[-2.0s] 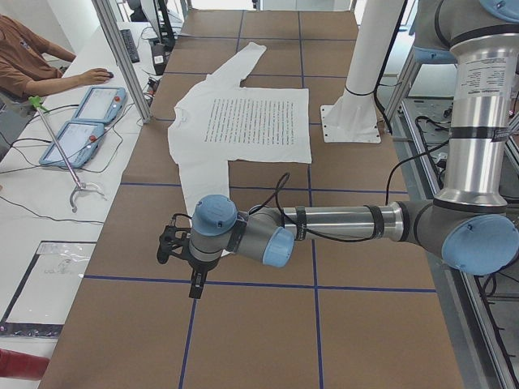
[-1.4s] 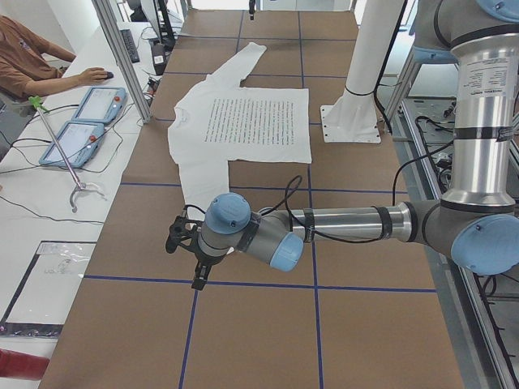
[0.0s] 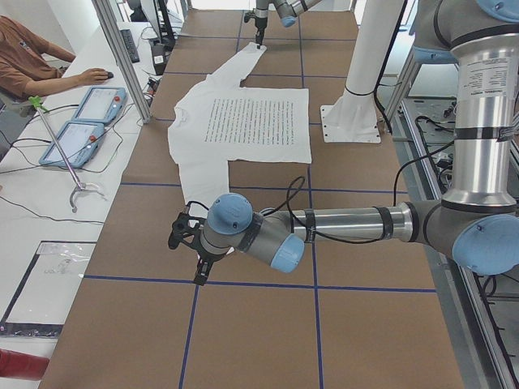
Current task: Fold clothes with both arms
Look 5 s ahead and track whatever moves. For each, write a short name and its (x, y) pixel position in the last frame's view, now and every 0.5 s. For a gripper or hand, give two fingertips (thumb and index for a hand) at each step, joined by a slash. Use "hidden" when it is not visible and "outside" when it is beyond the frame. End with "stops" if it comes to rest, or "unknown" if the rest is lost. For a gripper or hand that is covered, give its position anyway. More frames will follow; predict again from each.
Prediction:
robot's left gripper: (199, 276)/(209, 247) (199, 275)/(209, 246) (198, 274)/(209, 245) (200, 269)/(210, 240) (199, 264)/(208, 234) (202, 260)/(212, 231) (206, 262)/(216, 233) (206, 261)/(216, 233) (209, 261)/(218, 233) (215, 257)/(219, 231) (211, 260)/(213, 237)
robot's right gripper: (259, 49)/(261, 46) (261, 47)/(261, 47) (258, 46)/(258, 46) (241, 53)/(241, 53) (222, 59)/(223, 59) (211, 81)/(211, 81) (208, 111)/(209, 111) (214, 122)/(215, 121) (210, 121)/(221, 119) (220, 103)/(233, 101) (229, 88)/(241, 85)

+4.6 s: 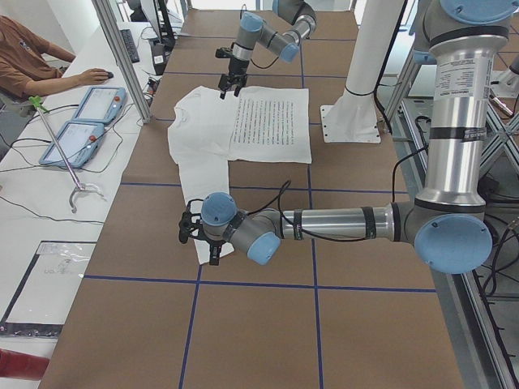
white printed long-sleeve shirt: (230, 143) (230, 143) (230, 143) (230, 143) (230, 143) (230, 143) (232, 138) (234, 133) (236, 129) (238, 127) (240, 124)
robot's left gripper: (215, 257)/(218, 232) (212, 258)/(214, 236) (222, 253)/(223, 234) (227, 253)/(229, 238) (231, 255)/(232, 240) (231, 244)/(231, 242) (220, 199)/(220, 199) (216, 133)/(216, 133) (221, 92)/(221, 91) (232, 82)/(232, 81) (240, 84)/(239, 83)
robot's right gripper: (222, 99)/(235, 97) (230, 87)/(241, 85) (230, 87)/(241, 85) (231, 87)/(242, 85) (231, 88)/(242, 85) (231, 88)/(243, 85) (232, 83)/(243, 81) (231, 70)/(241, 67) (235, 64)/(245, 60) (240, 56)/(248, 51) (241, 52)/(249, 47)

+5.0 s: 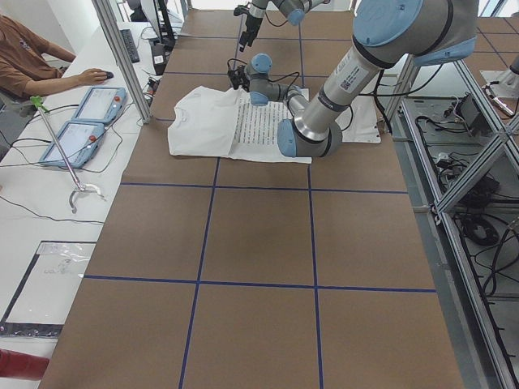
robot's left gripper: (240, 84)/(240, 83) (243, 83)/(243, 82) (245, 92)/(242, 78) (246, 99)/(242, 81) (243, 111)/(238, 92) (245, 119)/(241, 100) stops
robot's right gripper: (241, 52)/(249, 47) (242, 52)/(249, 47) (244, 57)/(251, 52) (258, 74)/(265, 69) (283, 82)/(291, 77) (300, 86)/(307, 79) (304, 88)/(311, 82) (306, 90)/(313, 84) (306, 93)/(313, 86) stops

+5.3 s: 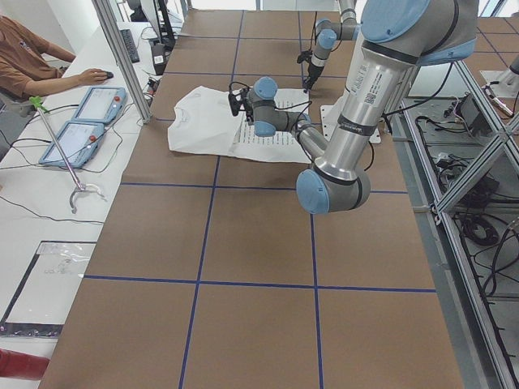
person's right hand: (101, 71)/(109, 73) (101, 71)/(109, 73) (101, 71)/(109, 73) (101, 71)/(109, 73) (101, 71)/(109, 73) (101, 71)/(109, 73) (97, 70)/(105, 71) (85, 64)/(94, 61) outside outside outside
robot's left gripper: (246, 120)/(241, 101) (247, 120)/(242, 101) (274, 136)/(268, 119) (304, 161)/(294, 146) (312, 165)/(303, 153) (311, 163)/(307, 157) (309, 157)/(309, 157) (315, 144)/(315, 144) (327, 134)/(327, 134) (307, 124)/(307, 124) (265, 124)/(264, 124)
robot's right gripper: (305, 92)/(309, 89) (306, 90)/(306, 90) (304, 87)/(304, 87) (304, 87)/(304, 87) (304, 87)/(304, 87) (304, 87)/(304, 87) (304, 87)/(304, 87) (307, 85)/(307, 85) (317, 77)/(317, 76) (303, 74)/(303, 74) (273, 72)/(273, 72)

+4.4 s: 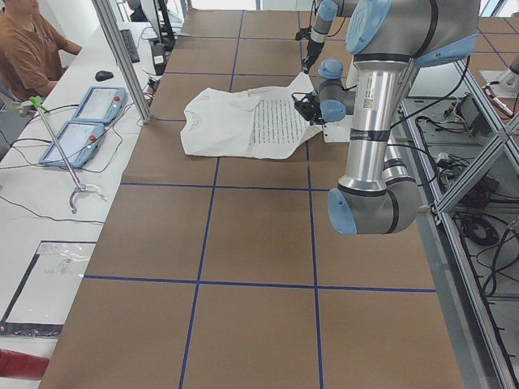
white printed long-sleeve shirt: (249, 121) (238, 121) (228, 122) (224, 121) (222, 123) (220, 125) stops
robot's left gripper: (312, 125)/(312, 125) (269, 124)/(269, 124) (234, 128)/(233, 128) (215, 135)/(215, 135) (204, 148)/(204, 148) (191, 147)/(191, 147) (186, 149)/(186, 149) (184, 151)/(184, 149) (184, 154)/(183, 146) (185, 156)/(184, 148) (186, 158)/(185, 151)
robot's right gripper: (306, 74)/(306, 74) (277, 73)/(277, 73) (245, 63)/(245, 63) (223, 64)/(223, 64) (212, 74)/(212, 74) (217, 83)/(217, 83) (217, 85)/(217, 85) (215, 84)/(215, 83) (211, 76)/(215, 74) (233, 77)/(239, 75) (251, 88)/(258, 85)

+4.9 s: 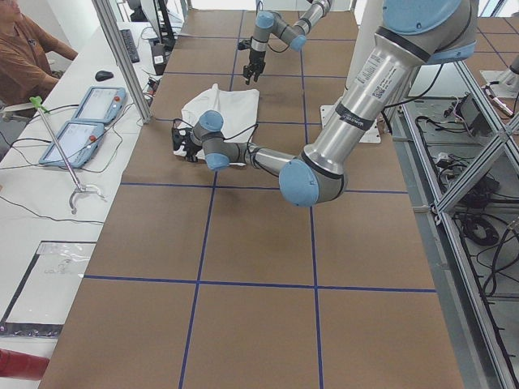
white printed long-sleeve shirt: (217, 126) (217, 126) (217, 126) (218, 126) (229, 123) (261, 114) (284, 109) stops
robot's left gripper: (186, 158)/(185, 151) (186, 159)/(186, 152) (187, 161)/(186, 154) (187, 162)/(186, 154) (188, 154)/(187, 147) (210, 138)/(208, 130) (245, 132)/(243, 121) (266, 140)/(258, 123) (277, 148)/(267, 133) (281, 150)/(271, 138) (280, 152)/(271, 141)
robot's right gripper: (248, 85)/(255, 82) (254, 92)/(262, 89) (255, 94)/(260, 92) (257, 93)/(257, 93) (272, 91)/(272, 91) (315, 86)/(315, 86) (334, 83)/(335, 81) (311, 78)/(319, 70) (287, 73)/(297, 67) (280, 77)/(291, 72) (279, 79)/(290, 73)

